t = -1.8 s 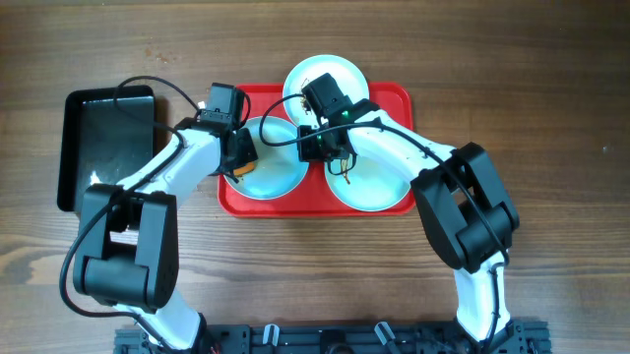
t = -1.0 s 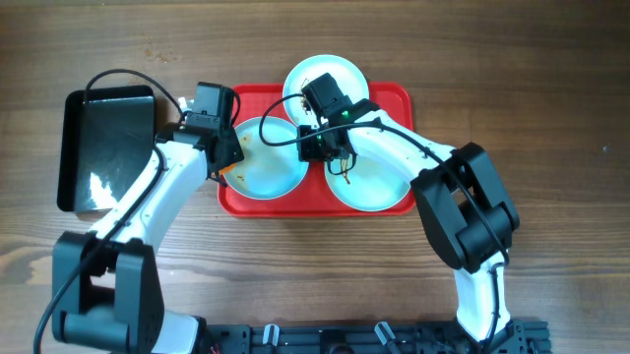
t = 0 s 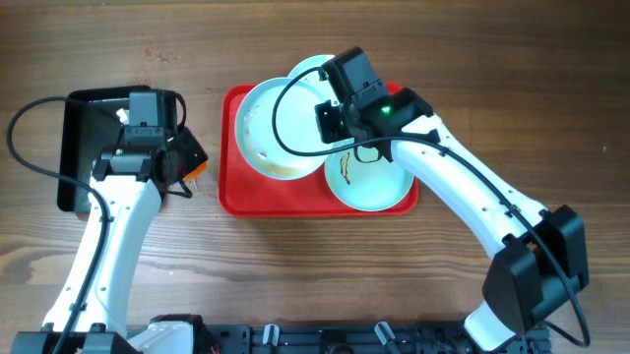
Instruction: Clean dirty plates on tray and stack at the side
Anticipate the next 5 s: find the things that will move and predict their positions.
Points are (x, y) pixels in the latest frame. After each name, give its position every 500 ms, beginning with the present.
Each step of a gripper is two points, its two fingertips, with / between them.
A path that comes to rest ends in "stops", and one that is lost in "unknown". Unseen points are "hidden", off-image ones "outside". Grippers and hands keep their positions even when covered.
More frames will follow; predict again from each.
orange sponge: (194, 165) (194, 165) (194, 165) (194, 165) (195, 165) (199, 162) (210, 153) (247, 163) (248, 173) (238, 168) (244, 159)
light blue plate: (283, 128) (298, 120) (288, 121) (281, 120) (276, 121) (268, 136) (265, 164) (265, 164) (267, 163) (264, 161) (262, 160)
robot's left gripper: (183, 157)/(183, 157) (183, 159)/(183, 159) (183, 159)/(183, 159) (183, 159)/(183, 159) (183, 159)/(183, 159) (195, 158)/(195, 158) (204, 155)/(204, 155) (241, 163)/(241, 163) (248, 176)/(248, 176) (221, 172)/(221, 172) (246, 140)/(246, 140)
robot's right gripper: (330, 116)/(331, 116) (335, 105)/(335, 104) (322, 103)/(323, 103) (311, 98)/(311, 98) (303, 101)/(303, 101) (315, 114)/(316, 114) (307, 155)/(308, 155) stops

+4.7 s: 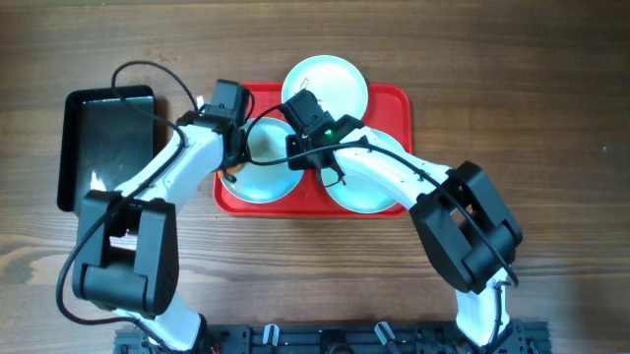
orange sponge: (235, 161) (250, 157) (264, 152) (235, 163) (218, 150) (246, 155) (257, 160) (244, 161) (221, 157) (202, 153) (201, 159)
robot's left gripper: (220, 159)/(220, 159) (256, 142)/(256, 142) (258, 154)/(258, 154) (226, 161)/(226, 161) (209, 127)/(209, 127) (245, 152)/(245, 152) (252, 161)/(252, 161) (232, 162)/(232, 162) (216, 141)/(216, 141) (197, 134)/(197, 134) (199, 152)/(199, 152)
robot's right gripper: (305, 154)/(305, 154) (308, 152)/(308, 152) (308, 152)/(308, 152) (307, 152)/(308, 152) (308, 152)/(308, 152) (308, 152)/(308, 152) (308, 152)/(308, 152) (307, 152)/(308, 152) (308, 153)/(308, 152) (308, 136)/(308, 135) (309, 111)/(322, 106)

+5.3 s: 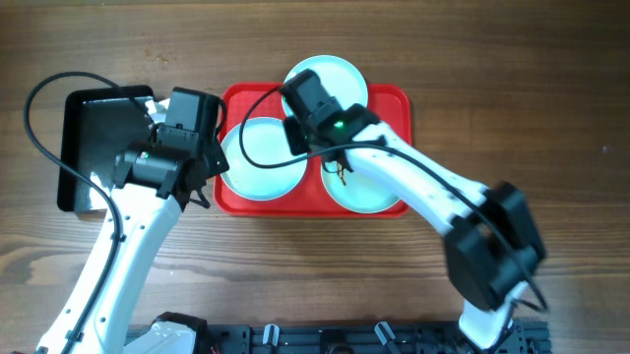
orange sponge: (201, 161) (200, 161) (200, 161) (200, 161) (200, 161) (200, 161) (201, 161) (209, 161) (217, 160) (224, 159) (227, 159)
light blue plate: (263, 158) (262, 159) (262, 165) (283, 134) (298, 106) (314, 94) (291, 128) (364, 122) (436, 116) (479, 112) (479, 111)
robot's left gripper: (196, 157)/(196, 157) (195, 158)/(195, 158) (195, 158)/(195, 158) (195, 158)/(195, 158) (195, 158)/(195, 158) (195, 157)/(195, 157) (195, 155)/(195, 155) (196, 155)/(196, 155) (207, 155)/(207, 155) (213, 153)/(213, 153) (218, 150)/(218, 150)
robot's right gripper: (294, 133)/(312, 128) (294, 154)/(305, 151) (303, 150)/(303, 150) (329, 102)/(329, 102) (325, 93)/(326, 93) (342, 77)/(342, 77) (324, 111)/(325, 111) (399, 102)/(400, 102) (504, 111)/(504, 111) (494, 115)/(514, 142) (389, 93)/(428, 104)

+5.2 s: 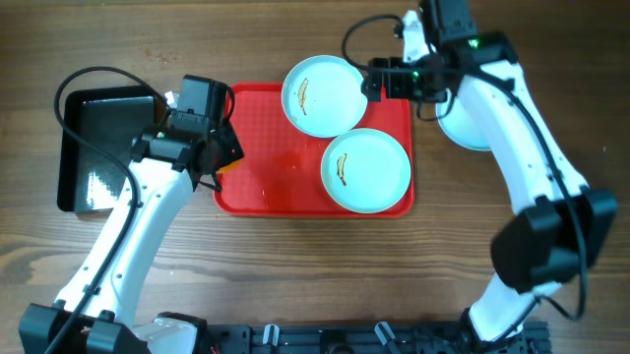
orange sponge: (227, 159) (228, 159) (229, 159) (229, 160) (229, 160) (229, 158) (232, 157) (234, 156) (239, 161) (246, 155) (255, 142)
light blue plate with sauce streak: (325, 95) (325, 95) (325, 95) (324, 95) (314, 93) (275, 120) (272, 137) (270, 154) (265, 157) stops
robot's left gripper: (218, 150)/(218, 149) (220, 150)/(220, 150) (220, 150)/(220, 150) (221, 152)/(221, 152) (221, 152)/(221, 152) (221, 149)/(221, 149) (222, 148)/(222, 148) (226, 150)/(226, 150) (229, 155)/(229, 155) (232, 161)/(232, 161) (238, 164)/(238, 164)
robot's right gripper: (363, 89)/(408, 89) (362, 82)/(382, 84) (360, 88)/(378, 91) (359, 92)/(369, 94) (353, 98)/(353, 98) (312, 122)/(312, 122) (316, 147)/(317, 147) (301, 154)/(311, 153) (302, 154)/(302, 154) stops

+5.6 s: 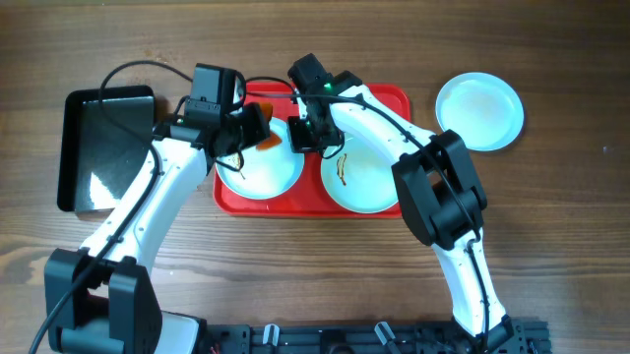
orange sponge: (265, 127) (268, 100) (263, 102) (253, 145) (253, 167) (248, 171) (255, 173) (269, 177) (270, 163) (272, 152) (275, 144)
light blue plate with sauce streak: (260, 157) (260, 157) (260, 157) (260, 156) (261, 155) (262, 147) (262, 140) (262, 140) (262, 141) (262, 144) (261, 149)
robot's left gripper: (261, 129)/(261, 129) (266, 92)/(266, 92) (256, 112)/(256, 112) (248, 149)/(248, 149) (248, 174)/(248, 174) (231, 170)/(231, 170) (257, 172)/(257, 172) (265, 178)/(265, 178) (265, 165)/(265, 165) (263, 151)/(263, 151) (267, 148)/(267, 148)

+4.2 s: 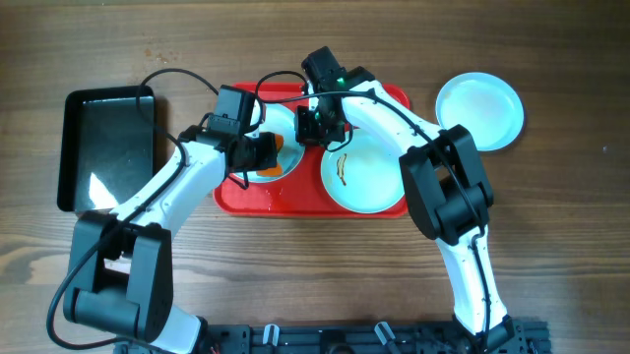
orange sponge: (271, 156) (273, 149) (276, 143) (274, 146) (267, 150) (283, 143) (289, 142) stops
light blue plate with sauce streak: (262, 142) (261, 146) (259, 151) (255, 156) (259, 155) (267, 153) (269, 152) stops
robot's left gripper: (266, 157)/(266, 157) (264, 152)/(264, 152) (274, 143)/(274, 143) (264, 153)/(264, 153) (245, 157)/(245, 157) (251, 152)/(261, 150) (262, 145)/(284, 140) (266, 143)/(288, 140) stops
robot's right gripper: (302, 142)/(302, 143) (302, 147)/(302, 147) (295, 153)/(295, 153) (294, 154)/(294, 154) (304, 151)/(305, 151) (307, 149)/(312, 149) (308, 148)/(310, 148) (308, 148)/(309, 148) (307, 147)/(312, 147) (299, 145)/(326, 142) (300, 144)/(330, 143)

